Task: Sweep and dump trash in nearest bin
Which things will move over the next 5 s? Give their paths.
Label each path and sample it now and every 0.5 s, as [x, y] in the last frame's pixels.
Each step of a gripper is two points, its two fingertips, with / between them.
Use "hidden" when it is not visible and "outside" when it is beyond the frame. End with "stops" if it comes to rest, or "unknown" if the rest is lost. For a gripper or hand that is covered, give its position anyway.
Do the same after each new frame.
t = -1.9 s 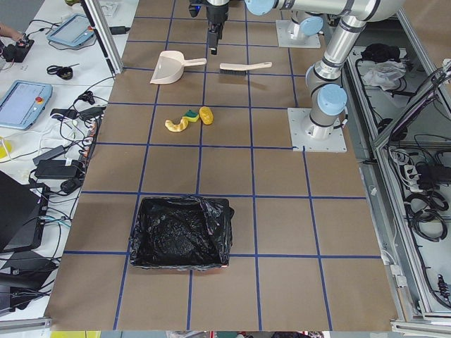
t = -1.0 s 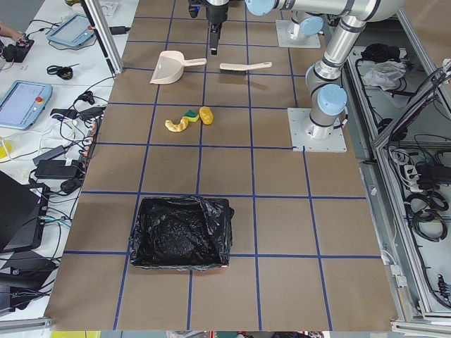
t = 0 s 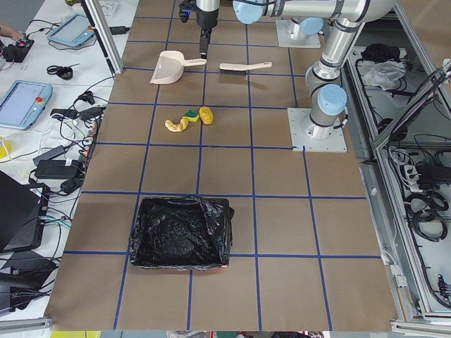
robot's left gripper: [197, 63]/[199, 48] [195, 64]/[197, 50] [188, 68]/[190, 54] [175, 70]/[177, 56] [161, 66]/[163, 52] [165, 56]/[168, 43] [175, 57]/[178, 44] [187, 64]/[189, 52] [193, 68]/[195, 56] [195, 67]/[197, 59] [196, 66]/[198, 58]
robot's right gripper: outside outside [236, 4]/outside [251, 38]/[248, 28] [258, 58]/[256, 48] [261, 69]/[259, 60] [263, 70]/[262, 62] [263, 70]/[262, 64] stops

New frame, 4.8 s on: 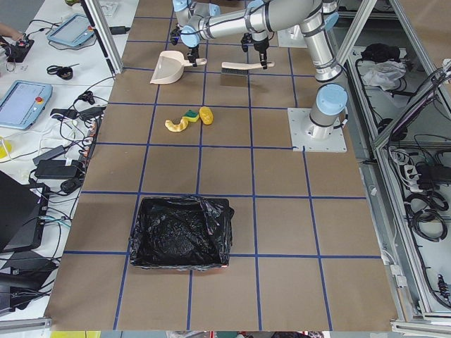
beige dustpan: [173, 67] [173, 67] [171, 65] [167, 63] [162, 66] [158, 72] [159, 79] [168, 95] [173, 114] [177, 133] [179, 150]
beige hand brush with black bristles: [245, 68] [245, 67] [245, 67] [245, 67] [244, 65] [243, 62] [244, 60] [246, 60] [239, 62] [229, 65] [222, 70]
robot's left gripper: [196, 66]/[198, 58] [197, 67]/[198, 60] [197, 66]/[198, 62] [192, 63]/[193, 59] [186, 70]/[188, 65] [183, 79]/[187, 75] [180, 89]/[186, 86] [183, 111]/[190, 108] [180, 131]/[188, 129] [176, 154]/[184, 153] [173, 170]/[181, 169]
robot's right gripper: [265, 68]/[265, 65] [265, 68]/[265, 65] [265, 68]/[265, 65] [265, 68]/[265, 65] [264, 69]/[265, 65] [260, 69]/[263, 66] [259, 71]/[262, 68] [259, 71]/[262, 68] [256, 70]/[259, 67] [246, 71]/[250, 68] [237, 80]/[240, 77]

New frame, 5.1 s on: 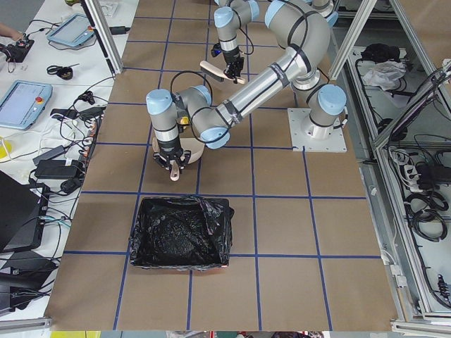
beige dustpan: [178, 152] [180, 152] [183, 151] [185, 148] stops
beige hand brush with black bristles: [221, 73] [219, 86] [218, 98] [216, 104] [213, 112] [210, 119] [207, 121] [205, 121] [197, 112] [189, 104] [191, 106]
curved yellow croissant: [176, 125] [176, 125] [176, 125] hidden hidden [173, 127] [174, 131] [174, 136] [174, 137] [174, 137] hidden
yellow and green sponge: [191, 116] [191, 116] [191, 116] [191, 117] [190, 121] [188, 127] hidden hidden hidden hidden hidden
oval orange-yellow bread roll: hidden hidden hidden hidden hidden [200, 132] [201, 136] [201, 143] stops
robot's right gripper: [236, 82]/[239, 79] [234, 92]/[237, 90] [238, 107]/[240, 104] [240, 117]/[242, 114] [235, 123]/[237, 120] [233, 127]/[233, 124] [230, 133]/[230, 130] [230, 122]/[230, 120] [221, 106]/[223, 103] [209, 112]/[211, 109] [211, 123]/[212, 120]

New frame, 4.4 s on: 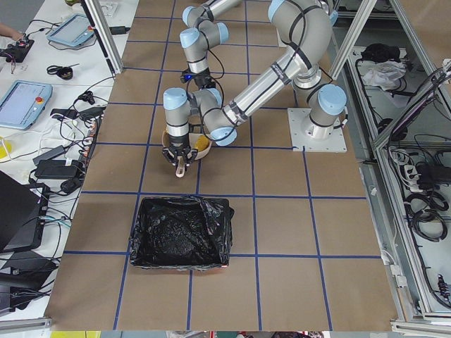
beige dustpan: [186, 147] [186, 147] [186, 147] [186, 147] [185, 149] [185, 151] [182, 155] [170, 170] [162, 188] [167, 212] [167, 233]
beige hand brush with black bristles: [189, 104] [191, 106] [193, 108] [195, 110] [208, 96] [222, 81] [233, 69] stops
curved yellow croissant: [174, 137] hidden hidden hidden hidden hidden [170, 154] [158, 168] [149, 185] [152, 209] [154, 227]
oval orange-yellow bread roll: [202, 144] [202, 144] [202, 144] [202, 144] [202, 144] [202, 145] [201, 148] [192, 162] [187, 179] [191, 202] [192, 220]
robot's left gripper: [178, 169]/[186, 170] [178, 169]/[186, 170] [178, 169]/[186, 170] [178, 169]/[186, 169] [178, 175]/[186, 175] [180, 184]/[188, 183] [179, 183]/[188, 182] [164, 193]/[174, 193] [162, 225]/[173, 223] [166, 252]/[177, 250] [161, 280]/[173, 279]
robot's right gripper: [210, 109]/[212, 107] [210, 122]/[211, 119] [219, 126]/[218, 124] [222, 117]/[221, 115] [234, 97]/[235, 94] [248, 77]/[249, 74] [253, 69]/[254, 65] stops

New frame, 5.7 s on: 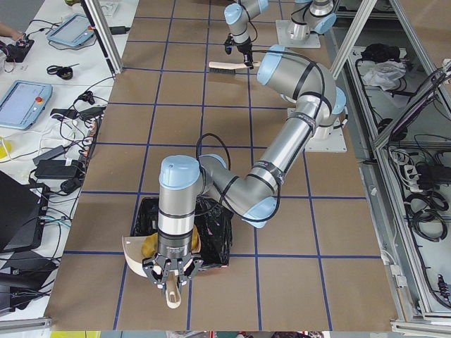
beige dustpan: [163, 261] [163, 255] [163, 250] [152, 227] [133, 191] [129, 170] [122, 137] [122, 112] [125, 92] [139, 77] [157, 66]
curved yellow croissant: [154, 246] hidden hidden hidden [173, 220] stops
oval orange-yellow bread roll: [191, 239] [196, 229] [200, 219] [198, 215] stops
robot's left gripper: [164, 295]/[177, 293] [161, 281]/[174, 280] [160, 271]/[173, 271] [150, 249]/[163, 250] [143, 213]/[155, 213] [147, 187]/[157, 186] [150, 164]/[158, 162] [145, 134]/[151, 132] [153, 110]/[157, 106] [171, 89]/[174, 85] [186, 72]/[189, 67]
robot's right gripper: [252, 68]/[252, 64] [248, 70]/[249, 60] [232, 52]/[233, 42] [224, 15]/[225, 4] outside outside outside stops

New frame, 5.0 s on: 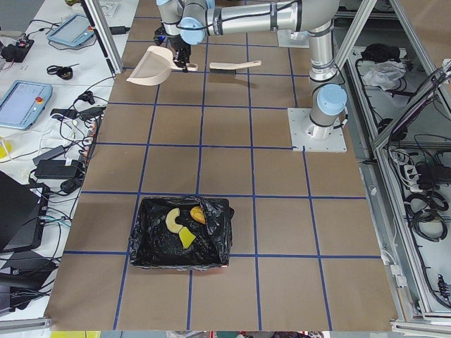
beige dustpan: [156, 66] [160, 63] [163, 60] [165, 61] [167, 64] [169, 66] [171, 67] [173, 66] stops
robot's left gripper: [186, 73]/[188, 68] [191, 60]/[192, 55] [191, 60]/[192, 55] [192, 60]/[193, 56] [192, 65]/[193, 60] [194, 66]/[195, 62] [196, 64]/[197, 60] [199, 62]/[199, 58] [200, 63]/[201, 60] [199, 64]/[200, 59] [197, 62]/[200, 52]

